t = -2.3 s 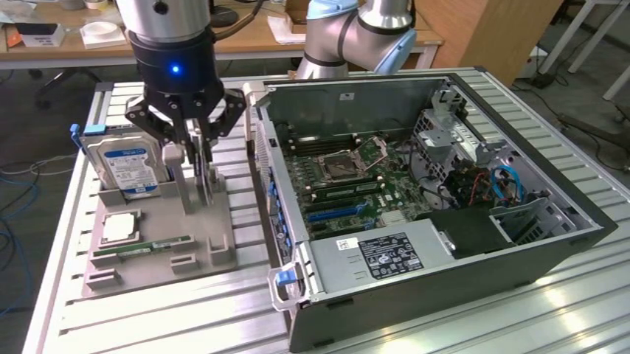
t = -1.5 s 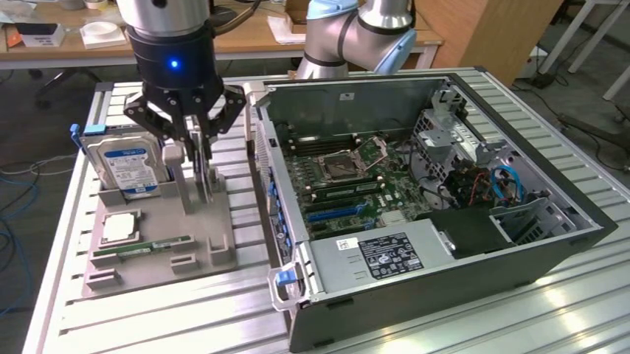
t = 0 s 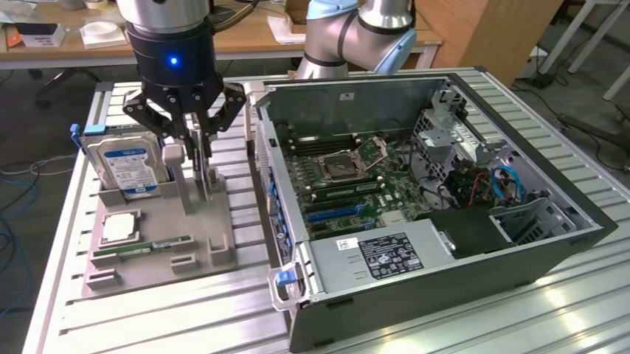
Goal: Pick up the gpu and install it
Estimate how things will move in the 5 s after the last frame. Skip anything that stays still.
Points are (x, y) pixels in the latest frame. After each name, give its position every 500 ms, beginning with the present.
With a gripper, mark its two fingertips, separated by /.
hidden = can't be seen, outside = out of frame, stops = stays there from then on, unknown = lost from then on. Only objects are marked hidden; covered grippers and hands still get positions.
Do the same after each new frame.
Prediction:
graphics card: (200, 157) (199, 154) (199, 152) (199, 149) (198, 146) (198, 143) (197, 141) stops
gripper: (207, 154)/(195, 156) (207, 153)/(195, 155) (207, 150)/(194, 152) (206, 147)/(193, 149) (205, 144)/(192, 146) (205, 142)/(192, 144) (204, 140)/(191, 142) stops

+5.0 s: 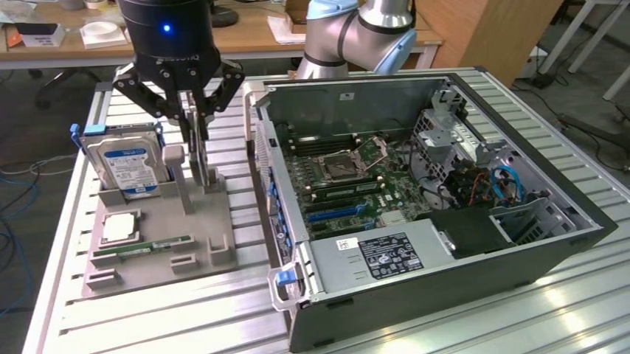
graphics card: (196, 137) (196, 134) (195, 132) (195, 130) (194, 129) (194, 126) (193, 122) (192, 120) stops
gripper: (204, 137)/(190, 138) (203, 135)/(190, 137) (203, 134)/(190, 135) (203, 132)/(189, 134) (202, 130)/(189, 132) (202, 128)/(188, 129) (201, 125)/(188, 126) stops

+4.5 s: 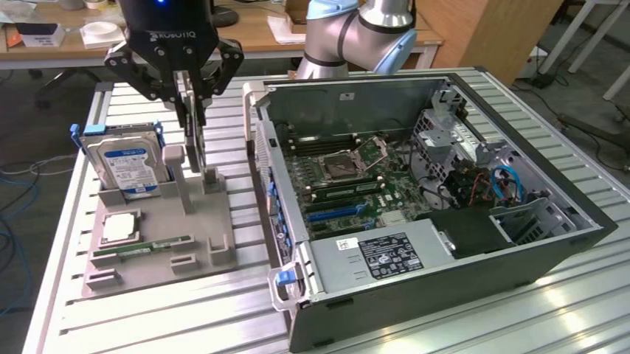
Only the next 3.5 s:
graphics card: (192, 119) (191, 117) (191, 115) (192, 113) (194, 112) (197, 110) stops

